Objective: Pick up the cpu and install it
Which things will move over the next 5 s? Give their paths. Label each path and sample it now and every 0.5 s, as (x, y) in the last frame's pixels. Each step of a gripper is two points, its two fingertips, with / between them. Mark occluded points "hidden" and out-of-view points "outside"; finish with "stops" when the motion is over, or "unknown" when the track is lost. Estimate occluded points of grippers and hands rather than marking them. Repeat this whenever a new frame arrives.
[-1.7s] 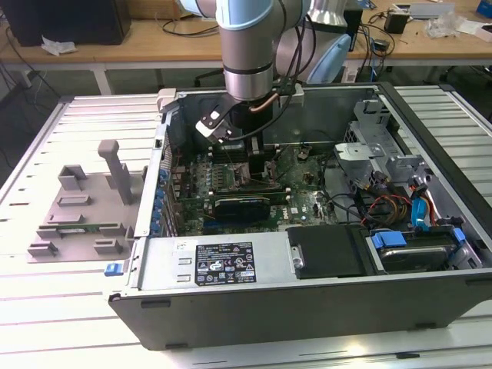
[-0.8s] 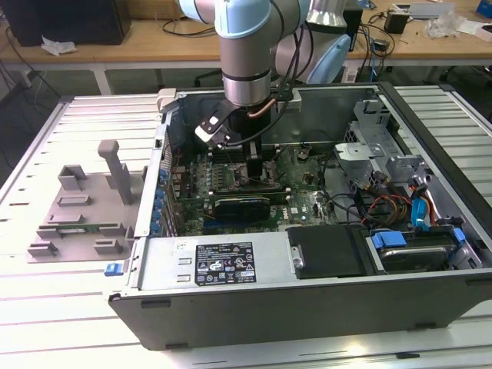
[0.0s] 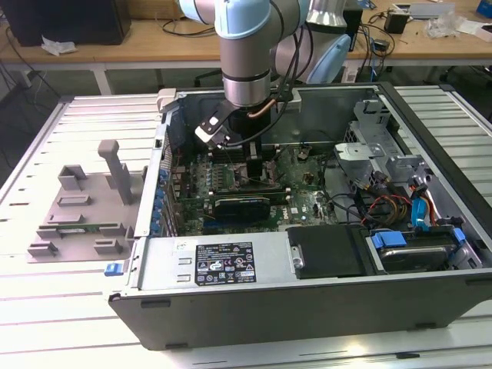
gripper: (255, 184)/(253, 170) (255, 185)/(253, 170) (255, 184)/(252, 167) (255, 178)/(253, 161) (255, 178)/(253, 161) (255, 175)/(253, 165) (254, 170)/(254, 170) (254, 170)/(254, 170) (254, 166)/(254, 166) (254, 161)/(254, 161) (254, 162)/(254, 161)

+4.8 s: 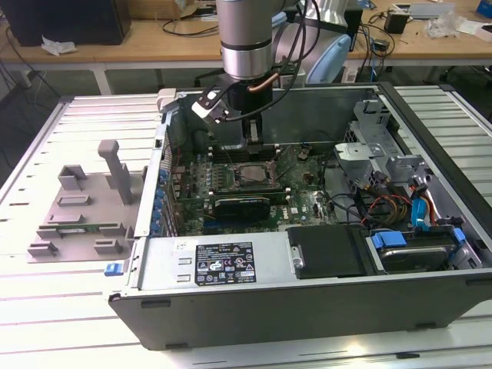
gripper: (254, 162)/(254, 161) (254, 162)/(254, 161) (254, 161)/(254, 161) (254, 160)/(254, 159) (255, 150)/(255, 150) (255, 142)/(255, 142) (255, 141)/(255, 140) (259, 141)/(259, 140) (277, 140)/(277, 140) (291, 140)/(291, 140) (302, 140)/(302, 139)

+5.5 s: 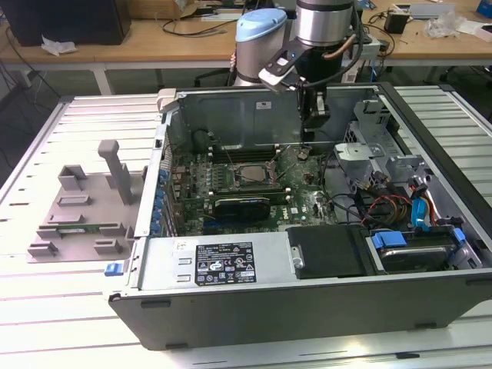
metal CPU socket retention frame: (284, 162) (284, 162) (284, 162) (284, 162) (284, 162) (284, 162) (284, 162) (283, 162) (282, 161) (278, 160) (272, 158)
gripper: (307, 142)/(307, 142) (306, 149)/(306, 149) (305, 153)/(305, 153) (303, 157)/(303, 157) (303, 159)/(303, 159) (302, 158)/(302, 158) (302, 157)/(301, 157) (299, 156)/(299, 156) (296, 156)/(296, 156) (291, 157)/(291, 156) (282, 157)/(282, 157)

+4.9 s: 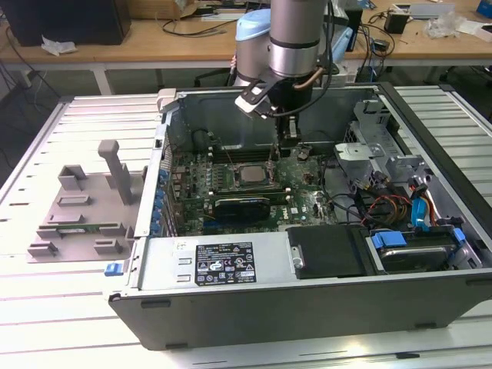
metal CPU socket retention frame: (273, 158) (264, 165) (254, 174) stops
gripper: (284, 157)/(284, 157) (278, 157)/(278, 157) (276, 157)/(276, 157) (276, 157)/(276, 157) (275, 158)/(275, 158) (273, 160)/(273, 160) (266, 162)/(266, 162) (259, 163)/(259, 163) stops

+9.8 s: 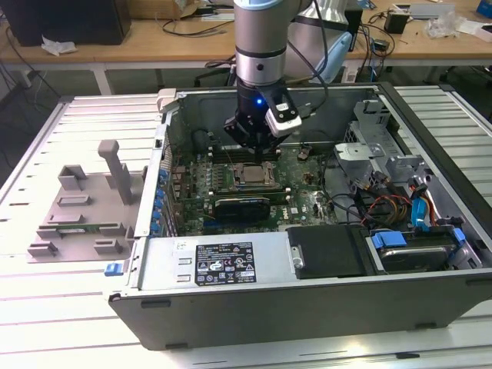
gripper: (259, 162)/(259, 162) (259, 162)/(259, 162) (259, 163)/(259, 163) (258, 165)/(258, 165) (257, 167)/(257, 167) (254, 169)/(253, 169) (250, 172)/(250, 172) (246, 174)/(245, 174) (242, 175)/(242, 175) stops

